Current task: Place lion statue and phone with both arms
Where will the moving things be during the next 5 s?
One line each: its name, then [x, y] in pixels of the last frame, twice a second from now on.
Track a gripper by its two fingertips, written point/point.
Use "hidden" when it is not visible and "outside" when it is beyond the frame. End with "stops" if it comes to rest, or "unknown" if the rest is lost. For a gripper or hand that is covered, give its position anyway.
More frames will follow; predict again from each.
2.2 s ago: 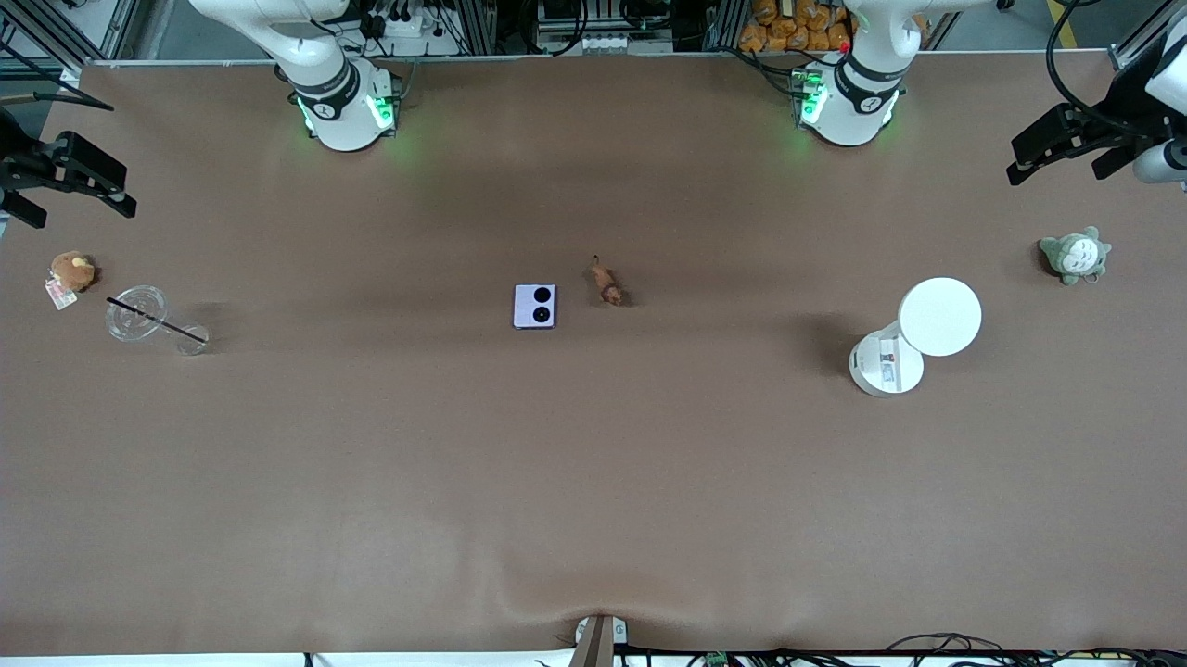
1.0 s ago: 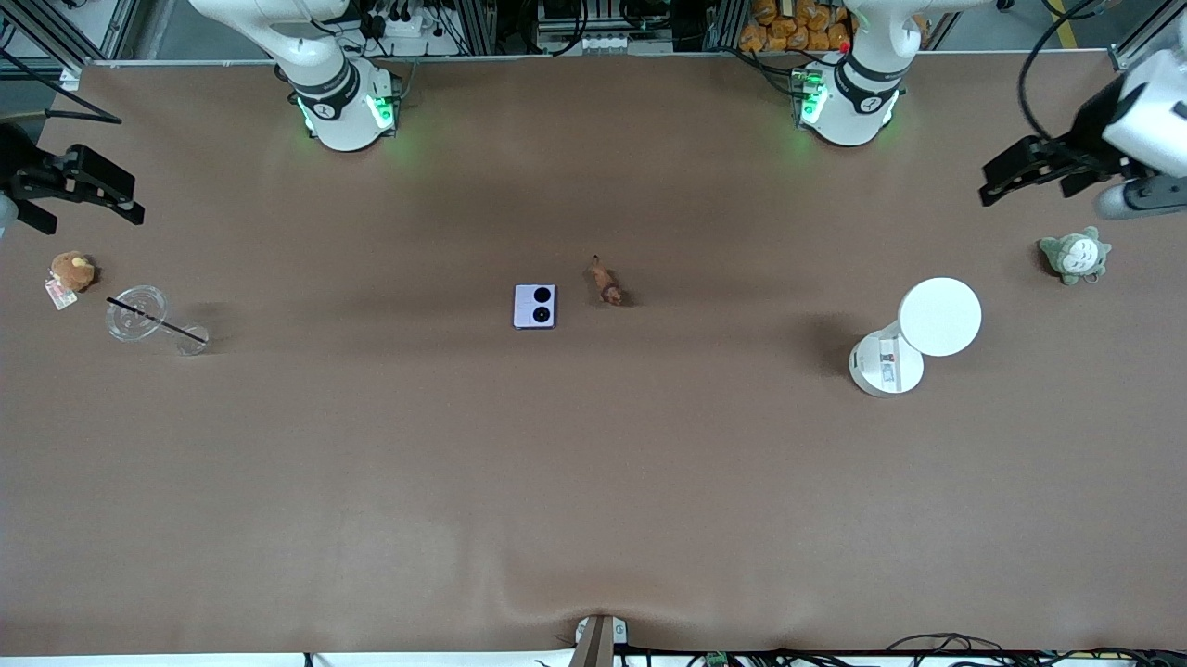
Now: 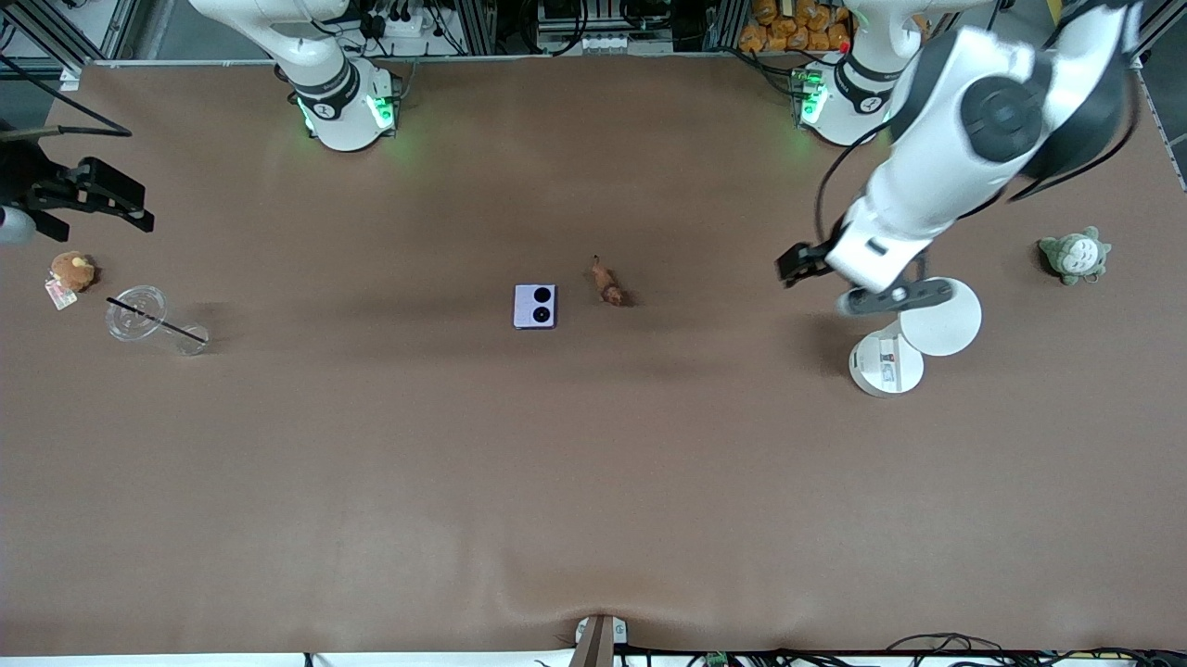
robot's left gripper: [787, 287]/[847, 278] [669, 299]/[719, 282] [605, 295]/[648, 271] [591, 298]/[629, 271] [598, 306]/[630, 283] [602, 306]/[627, 287] [603, 305]/[625, 289] [605, 302]/[619, 292] [646, 326]/[663, 318] [699, 354]/[719, 350] [775, 374]/[796, 374]
robot's right gripper: [72, 235]/[151, 226] [82, 242]/[159, 232] [95, 245]/[169, 236] [151, 250]/[220, 243] [214, 251]/[282, 246] [268, 249]/[331, 245] [328, 254]/[390, 252] [352, 256]/[411, 253] [371, 264]/[429, 264] [448, 278]/[503, 279] [495, 296]/[545, 296]

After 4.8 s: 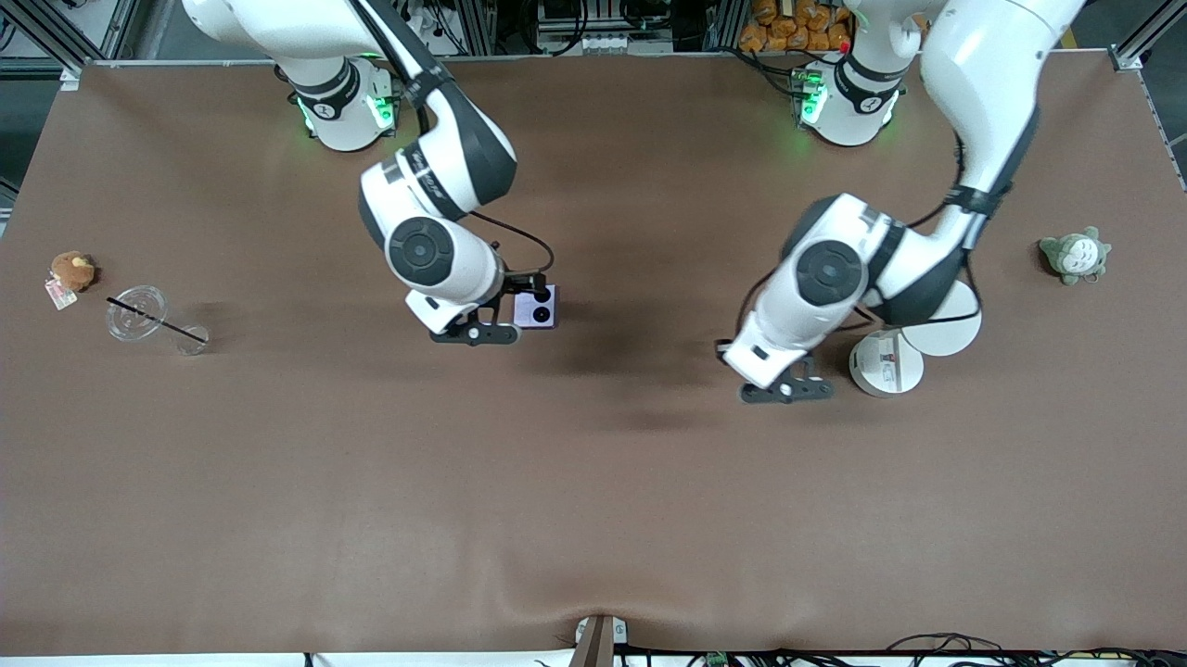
lavender flip phone: [534, 306] [534, 306] [534, 306] [534, 306] [534, 306] [534, 306] [528, 306] [448, 324] [366, 339] [329, 340] [298, 340]
robot's left gripper: [736, 367]/[757, 365] [798, 371]/[818, 371] [818, 366]/[837, 366] [821, 368]/[840, 368] [818, 370]/[837, 370] [818, 370]/[838, 370] [818, 372]/[837, 372] [807, 371]/[853, 372] [818, 363]/[876, 365] [873, 341]/[943, 337] [906, 302]/[985, 295]
robot's right gripper: [478, 286]/[530, 287] [507, 305]/[555, 304] [511, 305]/[558, 304] [510, 309]/[556, 306] [514, 314]/[560, 311] [518, 316]/[558, 312] [506, 317]/[547, 316] [422, 332]/[466, 331] [343, 349]/[386, 349] [294, 354]/[336, 355] [252, 363]/[293, 361]

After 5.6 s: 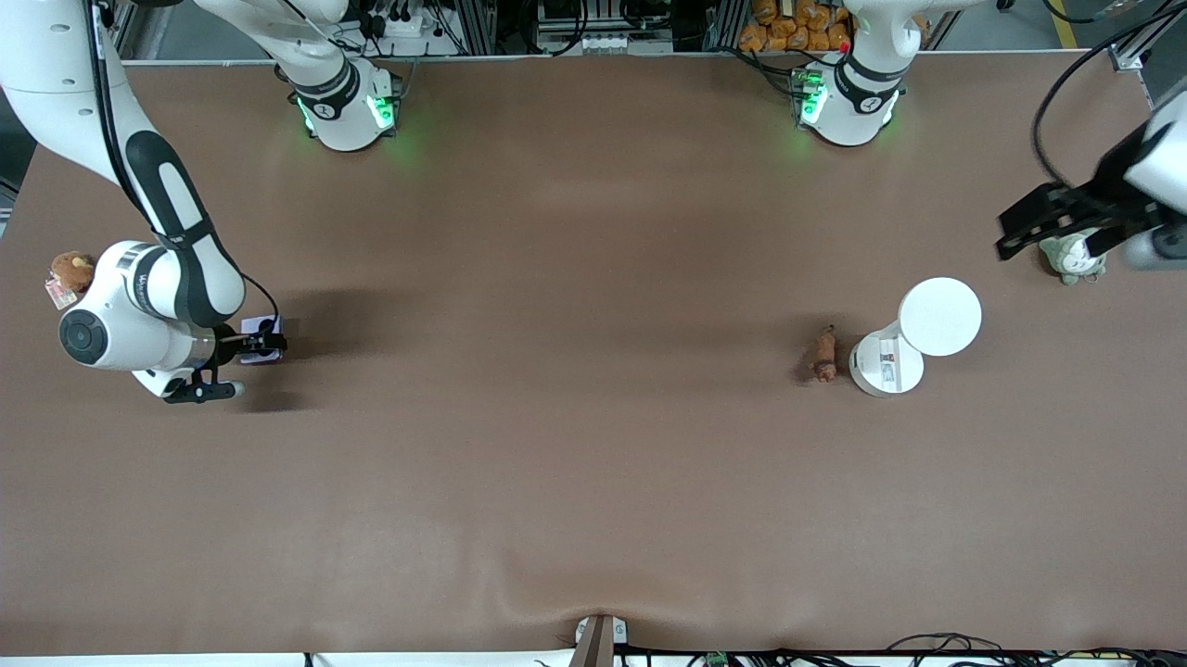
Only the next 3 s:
robot's left gripper: [998, 260]/[1080, 255] [1028, 221]/[1109, 214] [1027, 218]/[1108, 211] [1025, 218]/[1106, 211] [1025, 217]/[1105, 211] [1027, 215]/[1108, 209] [1030, 209]/[1112, 203]
robot's right gripper: [242, 349]/[280, 345] [228, 340]/[270, 338] [213, 348]/[258, 345] [140, 397]/[198, 388] [118, 393]/[184, 380] [43, 255]/[127, 246] [43, 194]/[128, 186]

